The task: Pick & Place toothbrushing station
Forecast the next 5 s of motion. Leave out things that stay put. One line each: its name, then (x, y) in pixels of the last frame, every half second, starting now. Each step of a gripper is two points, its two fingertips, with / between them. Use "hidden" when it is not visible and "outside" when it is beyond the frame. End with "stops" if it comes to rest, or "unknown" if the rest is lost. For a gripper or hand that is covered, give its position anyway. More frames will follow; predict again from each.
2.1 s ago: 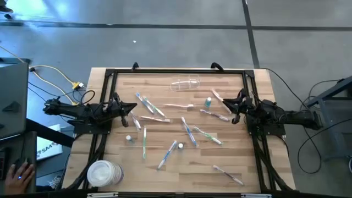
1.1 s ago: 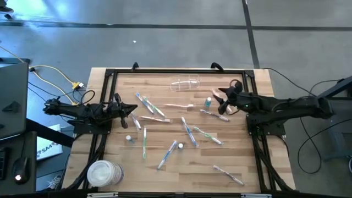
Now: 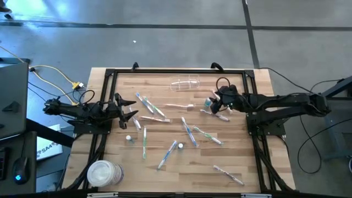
teal toothpaste tube with white cap: (208, 103) (208, 103) (208, 103) (208, 103) (208, 103) (208, 103) (205, 98) (196, 79) (187, 75) (187, 77) (186, 81)
robot's right gripper: (210, 97)/(216, 92) (211, 99)/(216, 95) (206, 102)/(211, 98) (205, 103)/(210, 98) (207, 101)/(209, 99) (208, 100)/(210, 98) (203, 96)/(204, 93) (194, 76)/(196, 74) (187, 73)/(189, 71) (185, 76)/(187, 74) (184, 79)/(186, 78)

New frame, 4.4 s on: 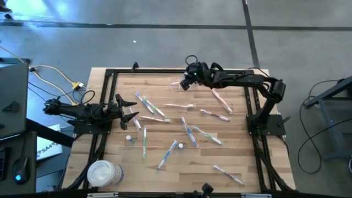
teal toothpaste tube with white cap: (187, 76) (186, 80) (186, 81) (186, 82) hidden hidden hidden (188, 85) stops
robot's right gripper: (185, 75)/(187, 73) (184, 79)/(186, 77) (183, 80)/(185, 78) (185, 82)/(187, 80) (187, 82)/(189, 81) (186, 83)/(190, 80) (186, 80)/(190, 77) (189, 79)/(194, 74) (217, 92)/(224, 87) (212, 111)/(215, 104) (207, 115)/(209, 108)

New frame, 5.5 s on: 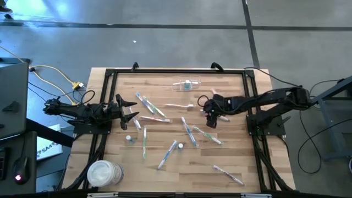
purple wrapped toothbrush: (215, 115) (215, 115) (215, 115) (214, 117) (213, 119) hidden hidden hidden (201, 79) (196, 71) (196, 69)
robot's right gripper: (206, 116)/(208, 109) (206, 115)/(208, 109) (205, 115)/(207, 109) (205, 114)/(206, 112) (204, 112)/(204, 111) (203, 101)/(203, 101) (204, 91)/(204, 91) (202, 86)/(202, 86) (201, 70)/(201, 70) (194, 60)/(194, 60) (194, 61)/(195, 61)

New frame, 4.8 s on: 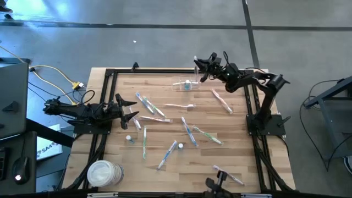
purple wrapped toothbrush: (196, 69) (196, 69) (194, 68) (193, 71) (191, 74) (190, 77) (189, 79) (189, 81) stops
robot's right gripper: (194, 61)/(194, 60) (195, 60)/(195, 59) (192, 59)/(192, 59) (190, 63)/(190, 63) (185, 69)/(185, 68) (185, 70)/(185, 70) (185, 71)/(185, 71) (186, 73)/(186, 73) (186, 75)/(188, 73) (187, 76)/(192, 71) (196, 85)/(200, 77)

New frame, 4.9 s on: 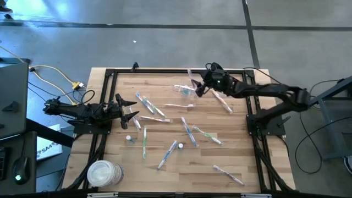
robot's right gripper: (193, 81)/(198, 74) (207, 98)/(211, 92) (209, 124)/(210, 118) (206, 127)/(208, 119) (199, 131)/(199, 123) (193, 144)/(190, 134) (186, 147)/(182, 138) (186, 149)/(181, 141) (184, 150)/(179, 142) stops

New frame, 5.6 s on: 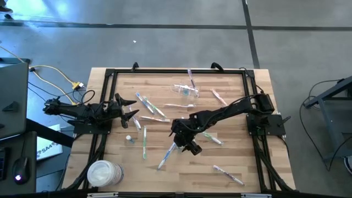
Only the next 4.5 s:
teal toothpaste tube with white cap: (180, 147) (180, 147) (180, 146) hidden hidden hidden (185, 75) (183, 79) (183, 80) hidden
robot's right gripper: (182, 151)/(179, 146) (182, 148)/(179, 143) (180, 148)/(178, 145) (181, 138)/(180, 135) (185, 117)/(185, 114) (185, 85)/(186, 82) (183, 77)/(185, 75) (183, 79)/(185, 77) (185, 81)/(187, 79) (185, 82)/(187, 80)

